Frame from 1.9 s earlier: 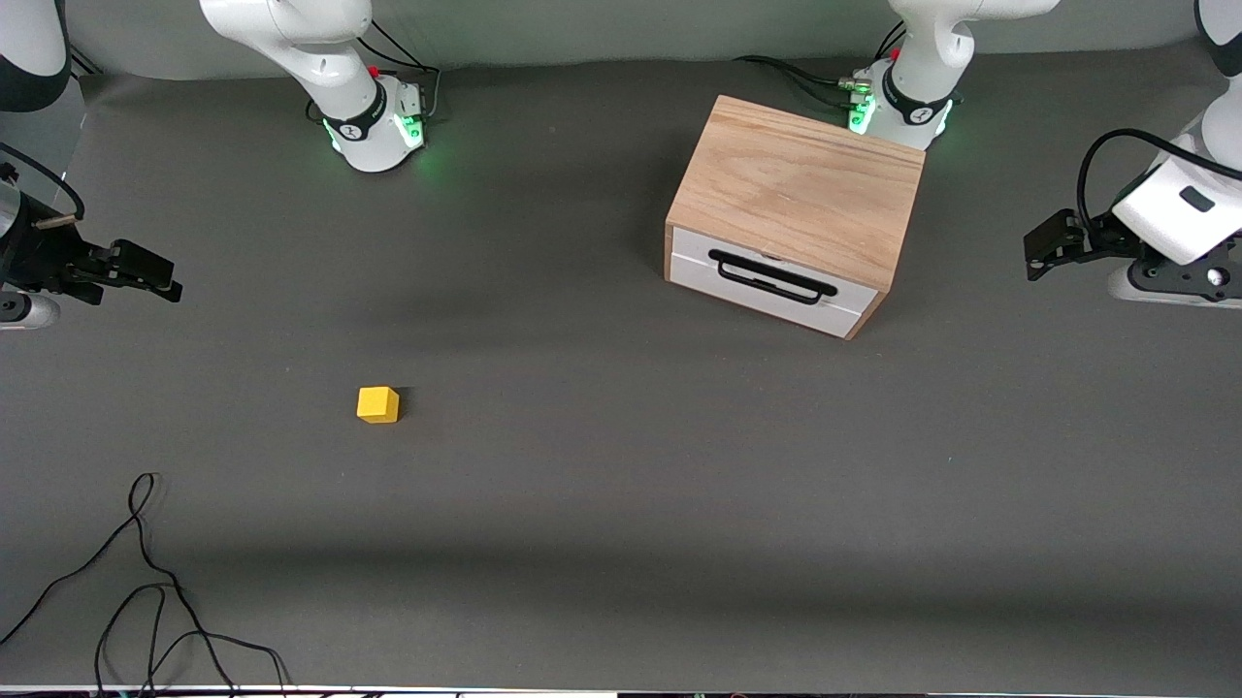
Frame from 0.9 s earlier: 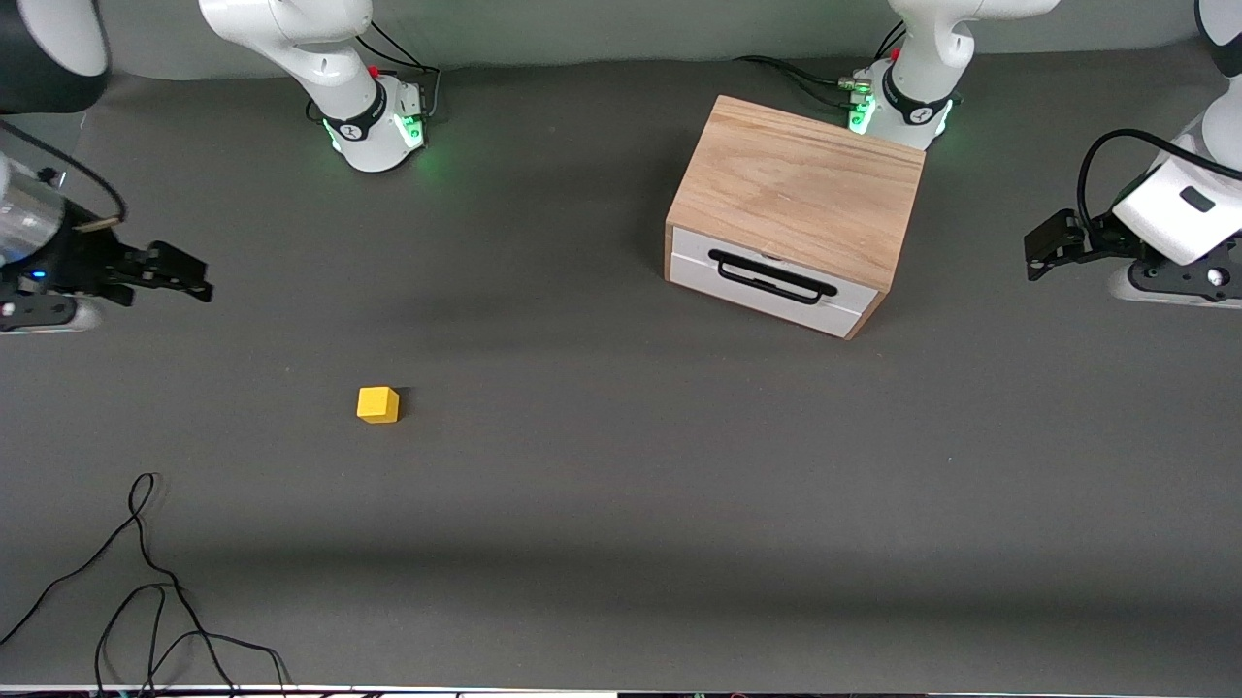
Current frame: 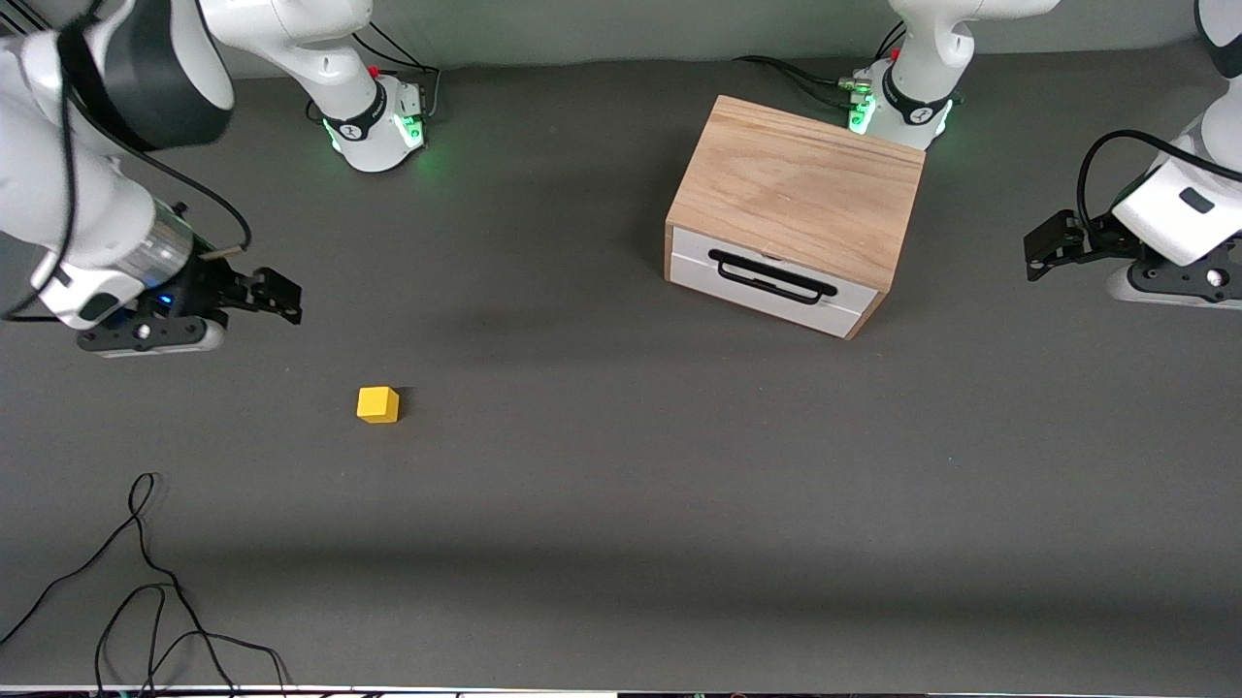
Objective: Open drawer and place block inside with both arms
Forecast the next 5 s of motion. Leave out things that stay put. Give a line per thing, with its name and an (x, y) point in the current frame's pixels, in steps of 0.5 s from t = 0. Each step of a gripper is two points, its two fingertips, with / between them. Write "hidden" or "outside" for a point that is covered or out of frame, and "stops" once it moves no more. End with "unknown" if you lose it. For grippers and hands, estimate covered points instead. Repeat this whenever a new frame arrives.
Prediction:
yellow block: (378, 403) (378, 403) (378, 403) (378, 403) (378, 403) (380, 403) (382, 404) (375, 407) (319, 376) (249, 326) (223, 313)
robot's left gripper: (1033, 274)/(1120, 280) (1033, 274)/(1120, 280) (1033, 274)/(1120, 280) (1033, 274)/(1120, 280) (1033, 274)/(1120, 280) (1001, 262)/(1083, 263) (843, 303)/(906, 272) (763, 339)/(804, 296) (743, 332)/(779, 290) (751, 323)/(783, 279) (747, 342)/(778, 297)
robot's right gripper: (227, 322)/(295, 317) (270, 363)/(331, 360) (304, 394)/(360, 393) (334, 410)/(385, 410) (353, 413)/(401, 413) (358, 412)/(406, 413) (370, 414)/(398, 415) (363, 419)/(392, 419) (308, 393)/(342, 393) (219, 336)/(259, 336) (197, 325)/(238, 325)

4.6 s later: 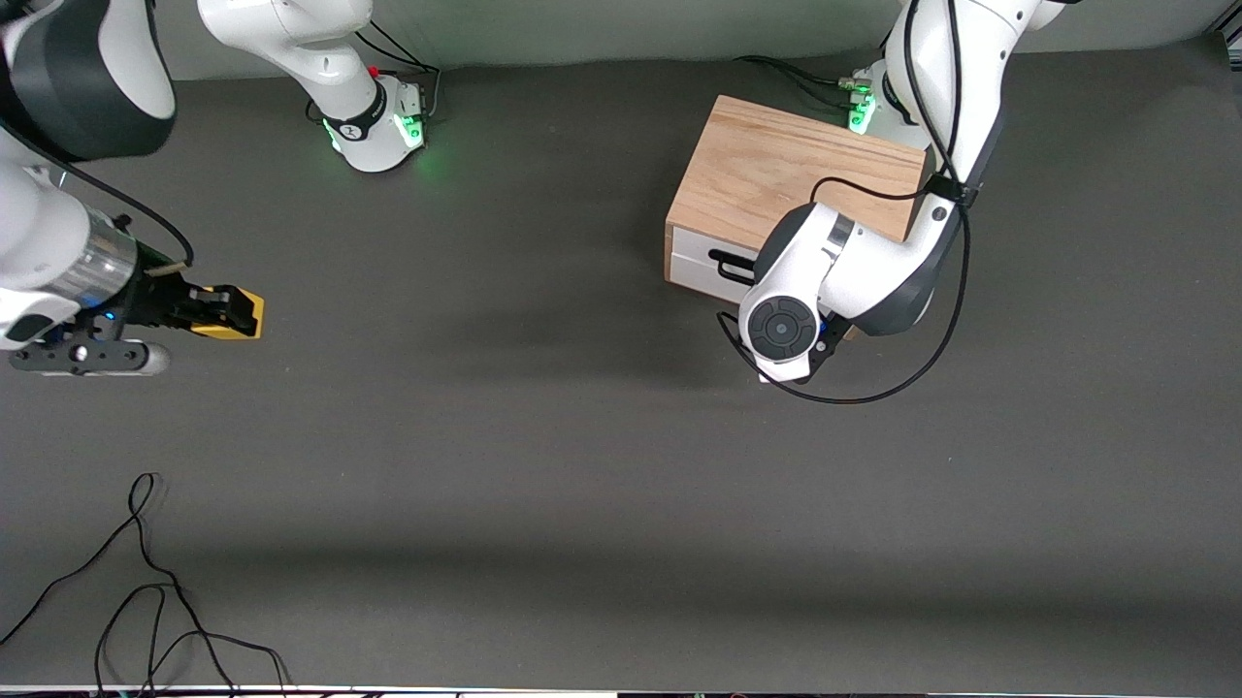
yellow block: (233, 314) (220, 313) (206, 312) (204, 312) (211, 311) (294, 302) (427, 288) (560, 274) (677, 273) (710, 291) (711, 296)
white-fronted wooden drawer with black handle: (776, 260) (770, 276) (763, 293) (757, 312) stops
robot's left gripper: (751, 324)/(784, 279) (744, 351)/(775, 305) (727, 394)/(759, 350) (714, 415)/(751, 374) (788, 393)/(835, 347) (959, 315)/(1037, 297) (999, 301)/(1084, 301) (1011, 303)/(1097, 302) (1022, 297)/(1108, 294) stops
robot's right gripper: (211, 329)/(251, 329) (190, 325)/(231, 327) (178, 327)/(219, 330) (181, 327)/(221, 329) (185, 327)/(225, 329) (237, 320)/(278, 321) (358, 301)/(398, 305) (540, 276)/(577, 286) (662, 279)/(696, 291) (686, 292)/(717, 304) (686, 308)/(716, 319)

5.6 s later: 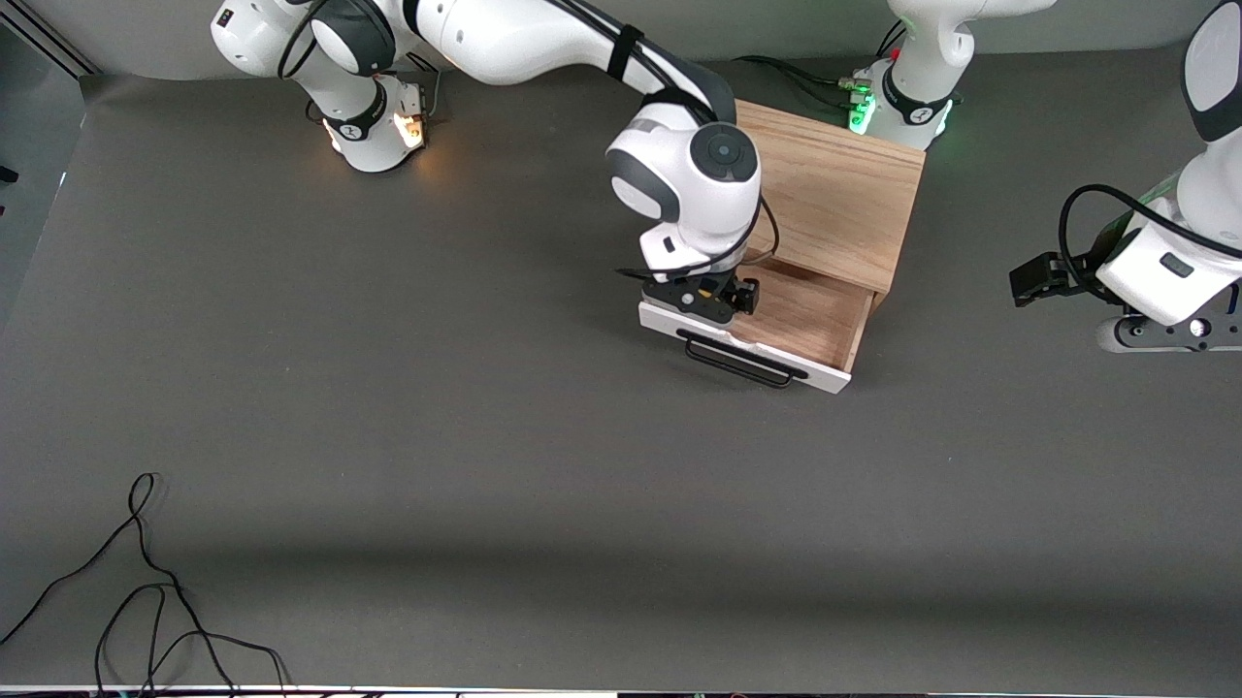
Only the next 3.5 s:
robot's right gripper: (677, 294)/(729, 314) (639, 239)/(698, 264) (482, 252)/(555, 271) (269, 305)/(345, 313) (145, 313)/(218, 315) (105, 315)/(178, 316) (80, 314)/(152, 318) (84, 314)/(157, 317)

